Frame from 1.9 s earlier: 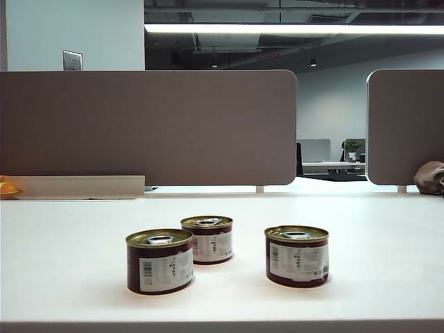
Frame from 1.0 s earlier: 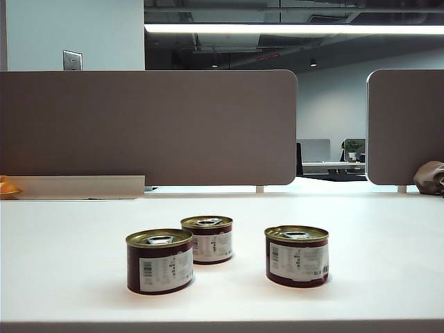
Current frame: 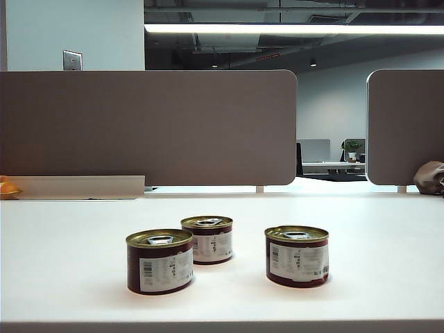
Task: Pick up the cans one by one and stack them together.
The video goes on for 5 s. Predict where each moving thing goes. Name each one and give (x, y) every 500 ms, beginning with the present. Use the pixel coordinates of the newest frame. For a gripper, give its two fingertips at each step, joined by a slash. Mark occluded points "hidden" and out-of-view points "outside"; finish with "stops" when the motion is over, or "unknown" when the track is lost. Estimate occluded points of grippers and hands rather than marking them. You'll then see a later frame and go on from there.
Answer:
dark red can with gold lid: (297, 256) (297, 256) (297, 256) (297, 256) (297, 256) (295, 252) (279, 213) (246, 180) (220, 187) (201, 204) (207, 204)
robot's right gripper: outside outside (352, 175)/(355, 175) (273, 224)/(297, 213) (272, 243)/(307, 226) (279, 273)/(306, 256) (274, 243)/(297, 231) (226, 164)/(252, 162) (198, 196)/(226, 193) (179, 210)/(209, 206) (193, 216)/(220, 209)

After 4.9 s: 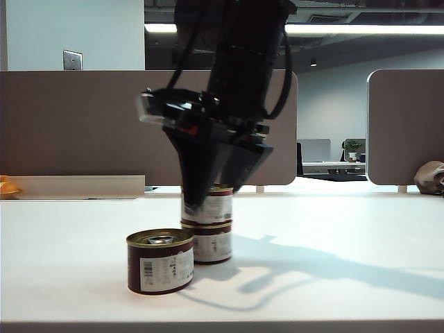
dark red can with gold lid: (160, 262) (160, 262) (160, 262) (160, 262) (160, 262) (160, 262) (160, 262) (160, 262) (157, 261) (157, 256) (149, 225)
robot's left gripper: outside outside outside outside (53, 147)/(57, 145) (119, 202)/(130, 199) (144, 212)/(174, 205) (141, 243)/(189, 237) (143, 268)/(193, 265) (160, 256)/(199, 252) (134, 241)/(173, 241)
robot's right gripper: (190, 215)/(218, 208) (193, 218)/(226, 209) (204, 207)/(247, 197) (256, 54)/(258, 55) outside outside outside stops

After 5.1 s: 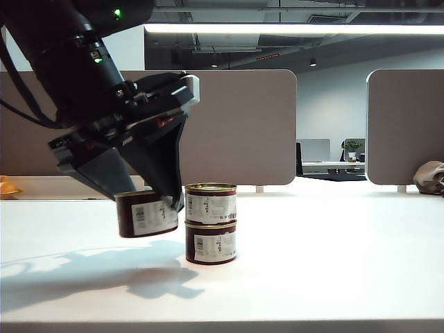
dark red can with gold lid: (146, 213) (151, 173) (177, 149) (193, 149) (201, 163) (203, 166) (207, 167) stops
robot's left gripper: (143, 212)/(181, 210) (138, 179)/(176, 177) (168, 142)/(203, 136) (187, 149)/(222, 140) (196, 163)/(230, 154) (197, 167)/(231, 158) (197, 168)/(237, 157) (203, 152)/(242, 139) (221, 89)/(225, 87) outside outside

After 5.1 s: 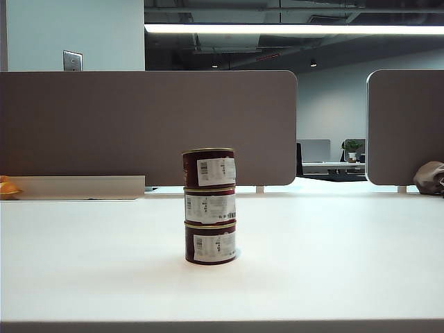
robot's left gripper: outside outside (42, 19)/(44, 17) (55, 125)/(57, 124) (45, 184)/(46, 184) (44, 187)/(46, 187) (39, 165)/(41, 165) outside outside outside outside
robot's right gripper: outside outside outside (357, 108)/(359, 110) (403, 195)/(405, 195) (432, 226)/(434, 225) (434, 220)/(436, 219) outside outside outside outside

